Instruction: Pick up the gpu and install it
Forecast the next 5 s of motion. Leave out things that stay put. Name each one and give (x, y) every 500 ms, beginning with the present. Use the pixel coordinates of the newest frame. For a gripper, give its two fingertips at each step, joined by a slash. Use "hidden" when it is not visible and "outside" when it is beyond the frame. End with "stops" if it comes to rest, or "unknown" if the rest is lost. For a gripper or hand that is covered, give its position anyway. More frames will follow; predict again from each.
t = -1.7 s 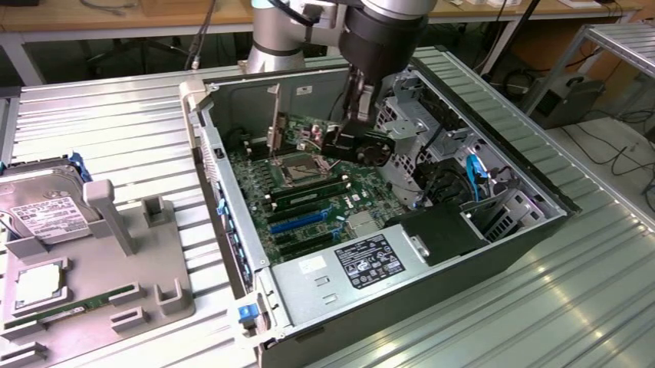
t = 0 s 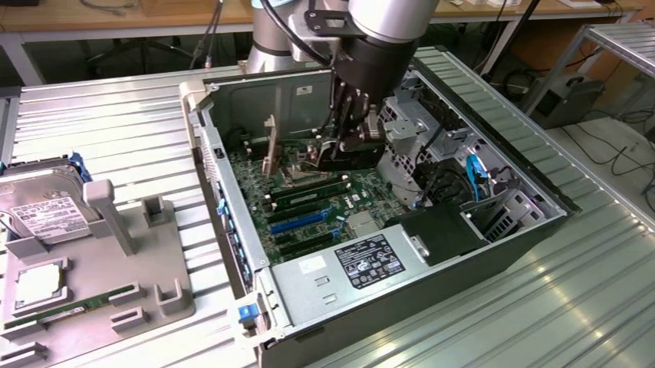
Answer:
graphics card with black fan: (325, 154) (323, 159) (320, 163) (317, 168) (315, 173) (311, 177) (308, 181) (305, 185) (304, 189) (303, 194) (301, 198)
gripper: (336, 148)/(339, 157) (334, 151)/(338, 160) (332, 154)/(336, 164) (329, 159)/(333, 169) (324, 163)/(329, 172) (322, 166)/(326, 176) (315, 173)/(319, 182) (314, 178)/(318, 187) (313, 182)/(317, 192) (312, 186)/(316, 196) (310, 190)/(315, 200)

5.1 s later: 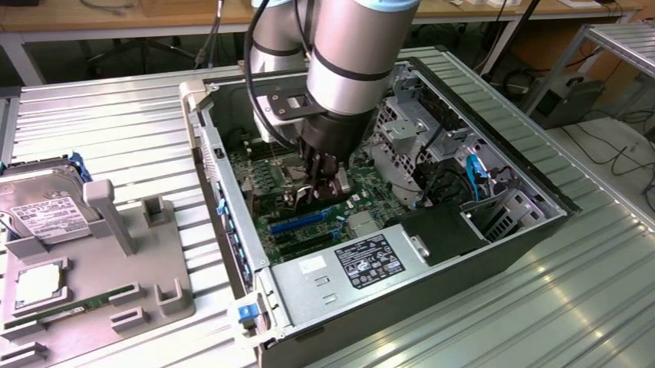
graphics card with black fan: (301, 199) (300, 203) (299, 207) (298, 211) stops
gripper: (310, 191)/(315, 200) (309, 194)/(313, 203) (309, 196)/(313, 206) (306, 202)/(310, 211) (303, 207)/(307, 216) (303, 206)/(307, 215) (302, 205)/(307, 215) (302, 202)/(308, 215) (304, 190)/(310, 203) (304, 194)/(304, 194) (303, 194)/(303, 194)

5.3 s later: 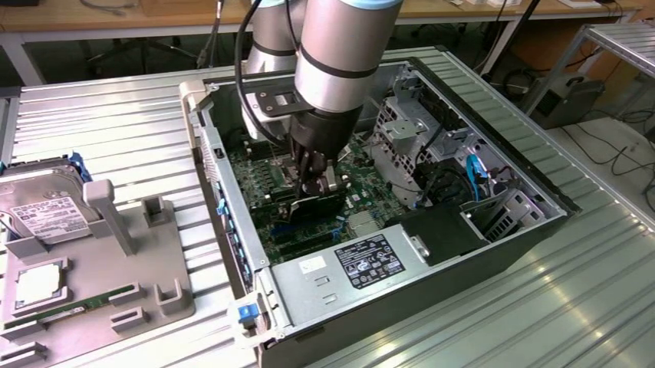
gripper: (303, 194)/(303, 194) (303, 194)/(303, 194) (300, 195)/(300, 196) (297, 198)/(297, 198) (295, 199)/(296, 199) stops

